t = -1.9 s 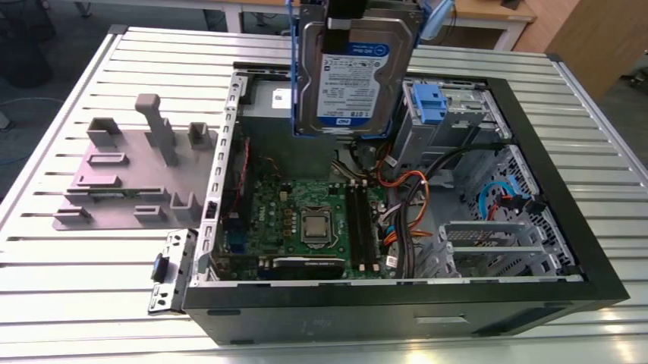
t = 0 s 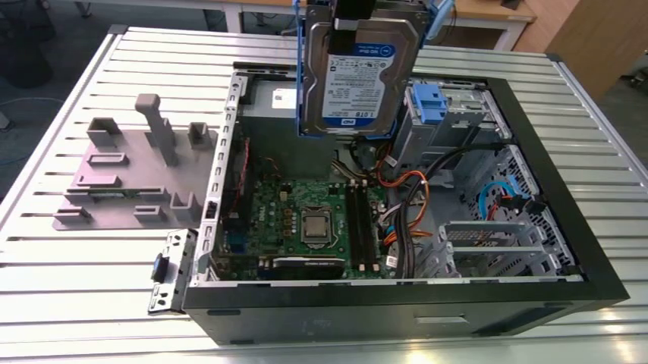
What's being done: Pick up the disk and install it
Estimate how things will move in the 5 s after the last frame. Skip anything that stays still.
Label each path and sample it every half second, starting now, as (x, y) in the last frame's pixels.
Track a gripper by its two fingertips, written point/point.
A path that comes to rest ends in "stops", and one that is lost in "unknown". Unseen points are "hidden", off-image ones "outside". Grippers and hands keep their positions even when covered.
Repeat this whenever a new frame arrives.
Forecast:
hard disk in blue caddy: (355, 70) (356, 71) (356, 73) (356, 75) (357, 76) (357, 77) (357, 78) (358, 79) stops
gripper: (336, 34)/(339, 51) (337, 34)/(339, 51) (337, 36)/(339, 53) (337, 38)/(340, 56) (337, 40)/(340, 57) (337, 41)/(340, 59) (337, 42)/(340, 60) (338, 44)/(340, 62) stops

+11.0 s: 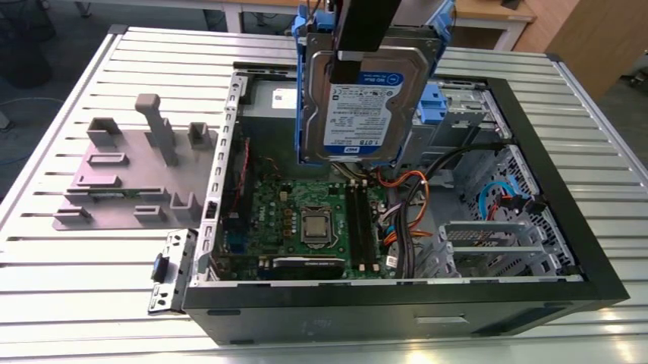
hard disk in blue caddy: (362, 97) (363, 98) (363, 99) (363, 101) (364, 102) (364, 103) (364, 105) (364, 106) stops

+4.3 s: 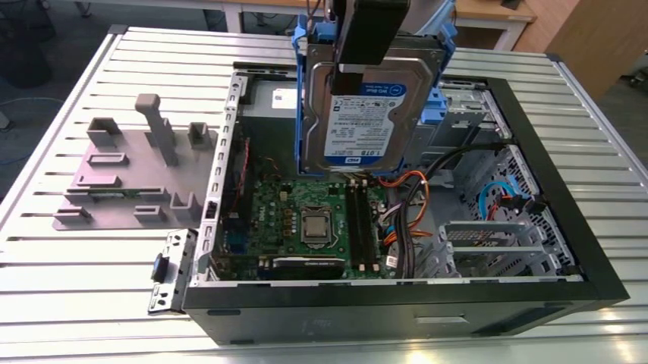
hard disk in blue caddy: (366, 108) (366, 110) (366, 111) (366, 112) (367, 114) (367, 115) (367, 117) (367, 118) stops
gripper: (341, 69)/(344, 90) (341, 70)/(344, 92) (341, 72)/(344, 93) (341, 73)/(344, 94) (341, 74)/(344, 96) (341, 76)/(344, 97) (341, 77)/(345, 99) (342, 78)/(345, 101) stops

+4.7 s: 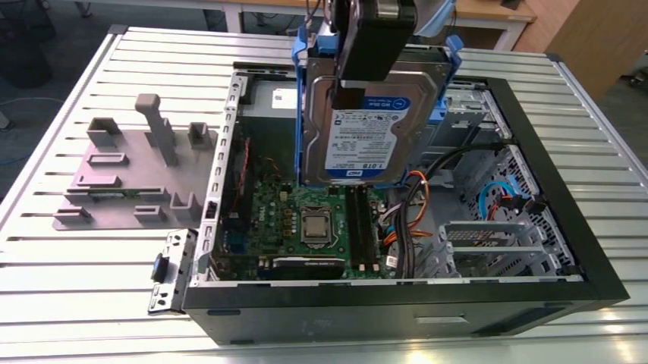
hard disk in blue caddy: (369, 121) (369, 123) (369, 125) (369, 126) (370, 127) (370, 129) (370, 130) (370, 132) (371, 133) stops
gripper: (342, 82)/(345, 104) (342, 83)/(346, 106) (342, 85)/(346, 108) (343, 86)/(346, 109) (343, 88)/(346, 111) (343, 89)/(346, 113) (343, 91)/(347, 114) (343, 92)/(347, 116) (343, 94)/(347, 118) stops

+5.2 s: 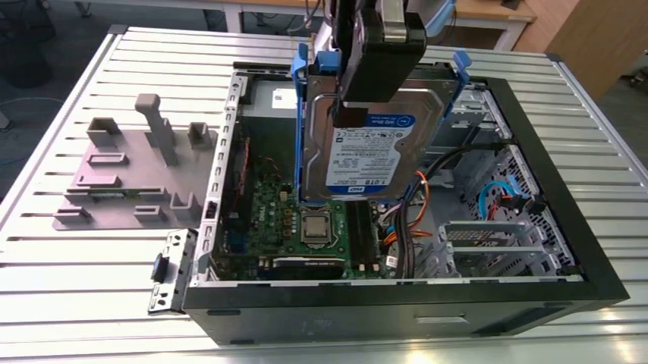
hard disk in blue caddy: (372, 138) (372, 139) (372, 141) (373, 143) (373, 144) (373, 146) (374, 148) (378, 148) (383, 147) (389, 146) (395, 149)
gripper: (344, 97)/(347, 122) (344, 99)/(348, 124) (344, 100)/(348, 125) (344, 102)/(348, 127) (345, 104)/(348, 129) (345, 105)/(348, 131) (345, 108)/(349, 134) (349, 109)/(353, 136) (356, 107)/(360, 134) (361, 106)/(365, 133) (367, 110)/(372, 137)

